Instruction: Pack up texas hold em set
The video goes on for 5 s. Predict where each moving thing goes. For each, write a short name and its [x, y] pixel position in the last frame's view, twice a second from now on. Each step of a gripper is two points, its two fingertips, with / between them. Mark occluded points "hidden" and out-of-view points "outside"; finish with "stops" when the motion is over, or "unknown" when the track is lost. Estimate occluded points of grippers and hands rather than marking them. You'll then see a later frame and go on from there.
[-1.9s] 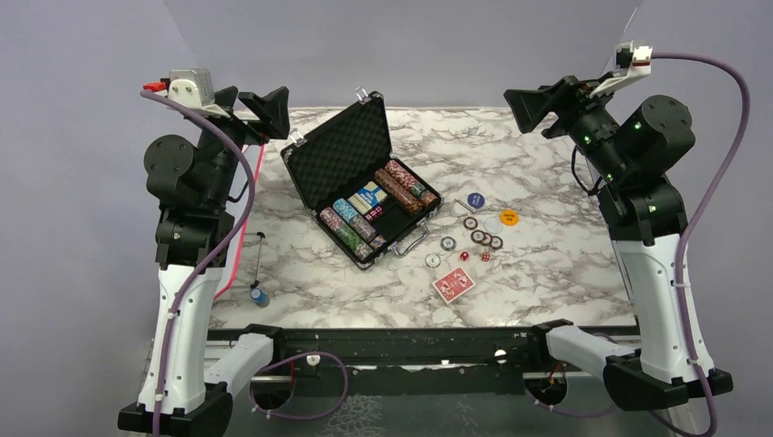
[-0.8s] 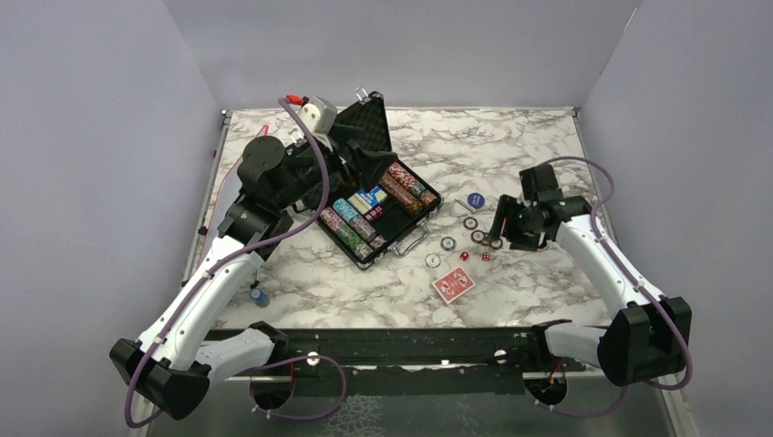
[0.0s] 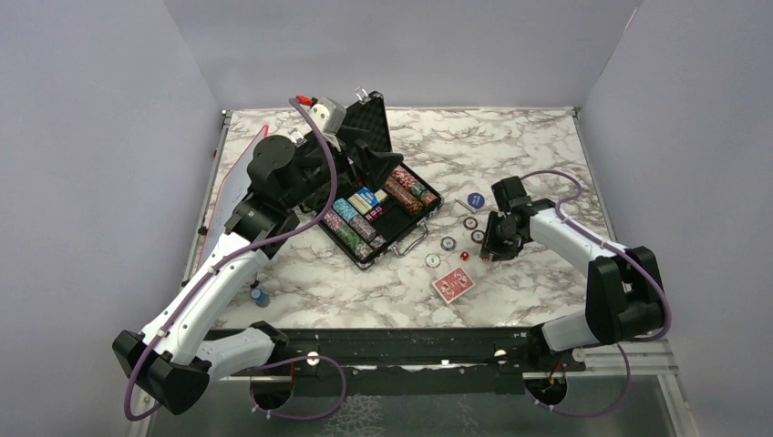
red die: [486, 256] [486, 254] [486, 252] hidden hidden hidden [386, 205] stops
robot's left gripper: [372, 133]/[402, 154] [371, 133]/[402, 153] [367, 130]/[399, 147] [344, 111]/[381, 117] [338, 119]/[376, 121] [336, 120]/[374, 121] [333, 120]/[371, 122] [327, 120]/[367, 121] stops
robot's right gripper: [483, 254]/[493, 258] [484, 252]/[492, 254] [481, 235]/[485, 236] [414, 194]/[418, 194] [379, 197]/[382, 195] [382, 199]/[385, 197] [383, 203]/[386, 201] [381, 204]/[386, 202] [376, 202]/[387, 197] [369, 206]/[385, 199] [368, 212]/[386, 204]

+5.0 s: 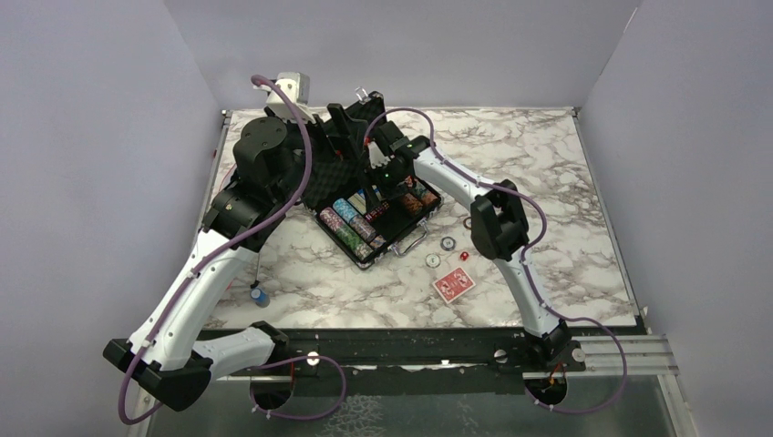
robot's left gripper: [324, 120]/[365, 122] [324, 120]/[365, 122] [322, 121]/[363, 123] [327, 122]/[367, 128] [332, 123]/[372, 131] stops
robot's right gripper: [367, 213]/[385, 205] [366, 213]/[385, 206] [382, 189]/[403, 183] [455, 221]/[475, 226] [463, 240]/[474, 246] [463, 248]/[473, 253] [462, 250]/[467, 252] [454, 245]/[459, 246] stops

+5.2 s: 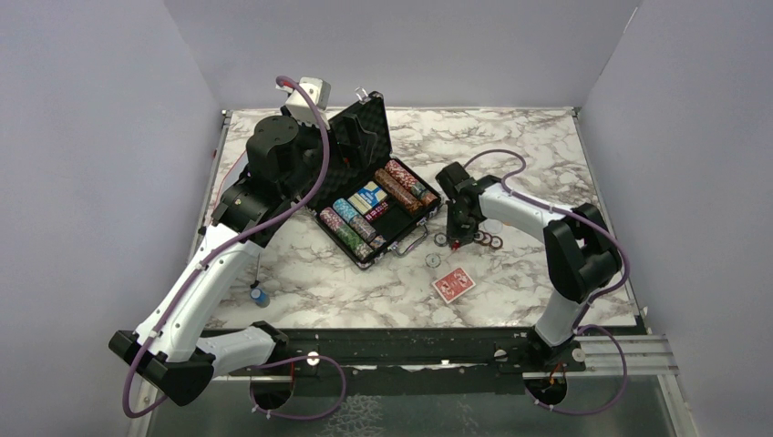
red die: [455, 245] hidden hidden hidden [390, 202] [389, 202] [389, 202] hidden hidden hidden hidden
robot's left gripper: [336, 127]/[375, 134] [336, 124]/[376, 132] [336, 126]/[375, 133] [336, 126]/[375, 133] [337, 126]/[376, 133] [338, 127]/[377, 134] [364, 140]/[396, 151] [384, 195]/[404, 202] stops
robot's right gripper: [452, 244]/[457, 244] [406, 201]/[411, 200] [387, 199]/[391, 197] [386, 200]/[390, 198] [386, 203]/[391, 200] [382, 199]/[390, 194] [426, 180]/[437, 180] [462, 208]/[467, 211] [460, 210]/[465, 212] stops

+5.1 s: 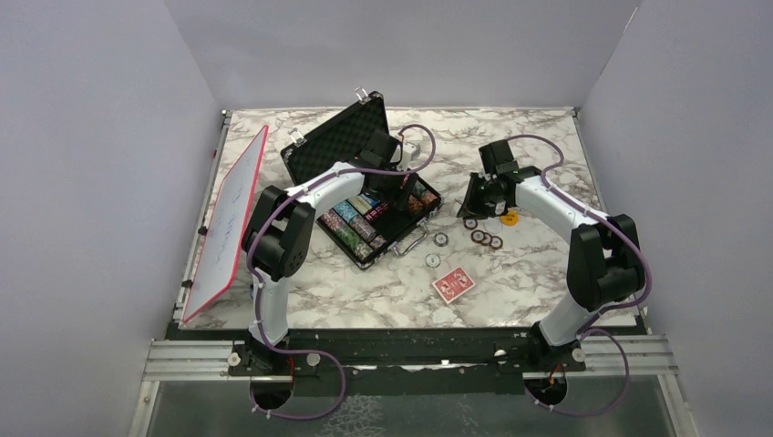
red card deck: [453, 285] [453, 285] [453, 285] [453, 285] [453, 285] [453, 285] [453, 285] [453, 280] [448, 267] [415, 215] [396, 212]
robot's left gripper: [388, 197]/[406, 207] [390, 193]/[407, 203] [391, 199]/[407, 207] [388, 198]/[404, 206] [386, 198]/[400, 205] [390, 158]/[413, 169] [384, 158]/[413, 173] [372, 170]/[401, 186] [364, 163]/[395, 178] [334, 121]/[374, 129] [327, 122]/[367, 128]
robot's right gripper: [459, 215]/[463, 216] [459, 215]/[463, 216] [459, 217]/[463, 218] [459, 217]/[462, 218] [458, 213]/[463, 215] [451, 230]/[470, 233] [448, 265]/[477, 285] [452, 269]/[471, 295] [450, 243]/[465, 261] [413, 199]/[430, 214] [397, 198]/[413, 213]

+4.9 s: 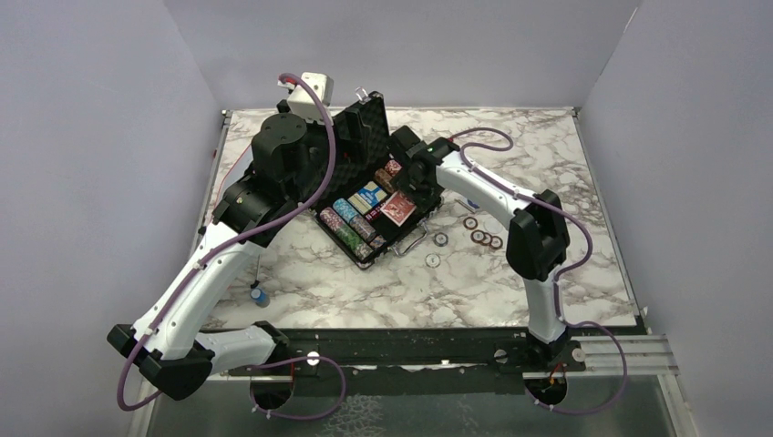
robot's left gripper: [328, 121]/[368, 127] [325, 122]/[366, 129] [324, 122]/[365, 130] [323, 122]/[364, 130] [323, 123]/[364, 131] [334, 127]/[376, 137] [360, 148]/[395, 163] [369, 149]/[404, 164] [367, 136]/[403, 152] stops
robot's right gripper: [399, 192]/[416, 207] [396, 202]/[413, 216] [393, 200]/[411, 216] [391, 203]/[410, 220] [395, 184]/[413, 193] [421, 198]/[439, 203] [462, 208]/[488, 219] [456, 197]/[482, 209] [455, 197]/[480, 209] [456, 199]/[478, 209] [451, 210]/[469, 220]

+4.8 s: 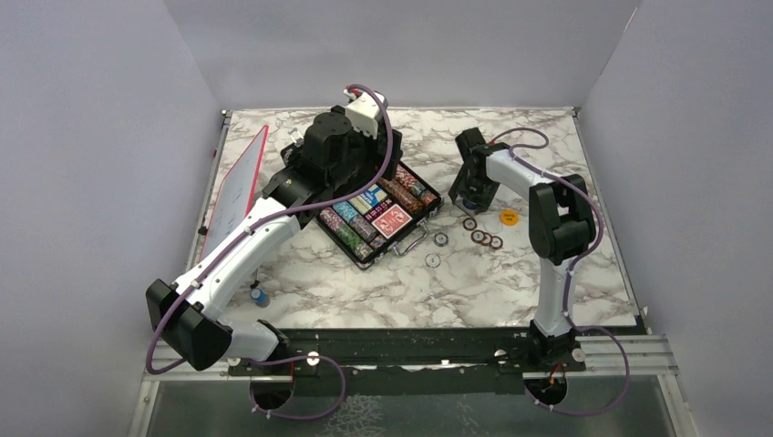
dark brown poker chip: [470, 223] [461, 233] [455, 239] stops
blue blind button: [470, 203] [467, 217] [465, 226] stops
small clear plastic bag: [466, 206] [456, 218] [441, 221] [406, 206] [373, 194] stops
robot's left gripper: [365, 135]/[401, 151] [362, 135]/[398, 151] [360, 134]/[396, 150] [332, 115]/[375, 123] [307, 103]/[353, 104] [310, 104]/[356, 105] [314, 105]/[359, 107] [320, 104]/[365, 108] [327, 106]/[372, 112] stops
robot's right gripper: [455, 204]/[474, 213] [445, 219]/[462, 231] [438, 218]/[454, 231] [390, 188]/[410, 193] [359, 190]/[378, 185] [359, 197]/[378, 190] [355, 197]/[380, 188] [447, 169]/[473, 177] [484, 221]/[510, 235] [485, 221]/[502, 231] [466, 205]/[481, 211]

